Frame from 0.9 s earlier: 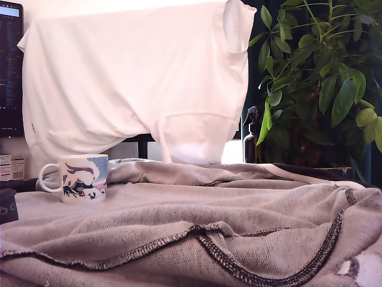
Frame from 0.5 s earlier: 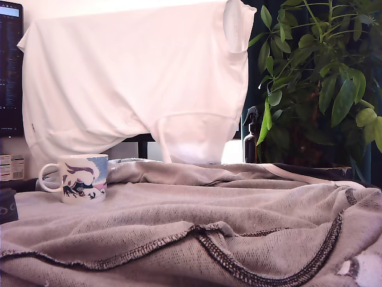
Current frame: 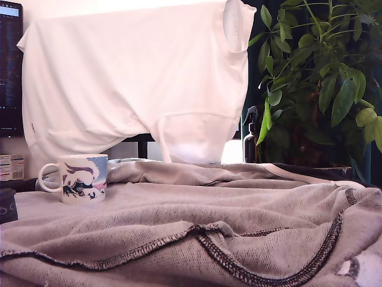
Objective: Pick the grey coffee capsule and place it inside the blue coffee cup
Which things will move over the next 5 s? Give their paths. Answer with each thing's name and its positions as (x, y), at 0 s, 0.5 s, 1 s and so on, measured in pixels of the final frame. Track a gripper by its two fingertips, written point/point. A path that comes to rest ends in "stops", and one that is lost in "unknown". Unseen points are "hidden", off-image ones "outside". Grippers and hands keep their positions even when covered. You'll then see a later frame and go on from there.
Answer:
grey coffee capsule: (5, 206) (5, 206) (5, 206) (5, 206) (5, 206) (4, 207) (16, 179) (47, 134) (71, 129) hidden hidden
gripper: outside outside outside outside/(11, 186) outside/(18, 215) outside/(28, 208) (22, 176)/(39, 173) (53, 112)/(67, 108) (80, 134)/(93, 131) (81, 129)/(103, 124) (65, 67)/(77, 63)

